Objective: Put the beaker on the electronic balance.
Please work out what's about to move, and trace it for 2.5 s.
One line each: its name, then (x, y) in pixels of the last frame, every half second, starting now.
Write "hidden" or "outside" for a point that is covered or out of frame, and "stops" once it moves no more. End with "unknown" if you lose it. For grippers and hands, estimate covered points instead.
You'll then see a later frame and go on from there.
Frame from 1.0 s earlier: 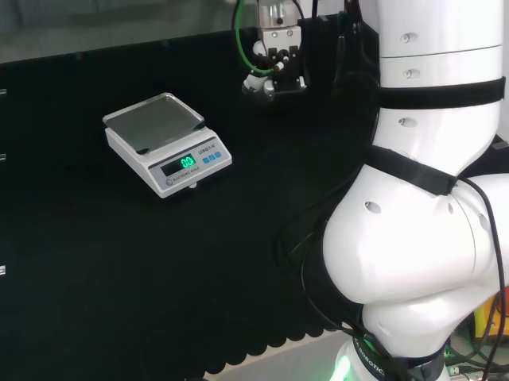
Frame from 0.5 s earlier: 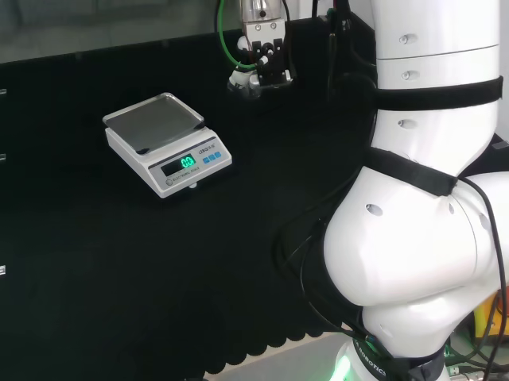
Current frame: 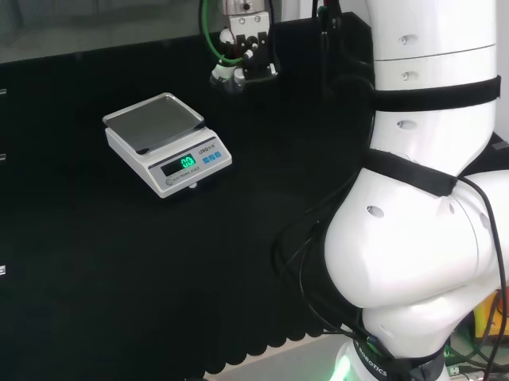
clear glass beaker: (231, 78) (205, 85) (179, 93) (170, 110) (164, 120) (163, 120)
robot's hand: (229, 74) (200, 72) (169, 92) (164, 113) (156, 117) (133, 91)

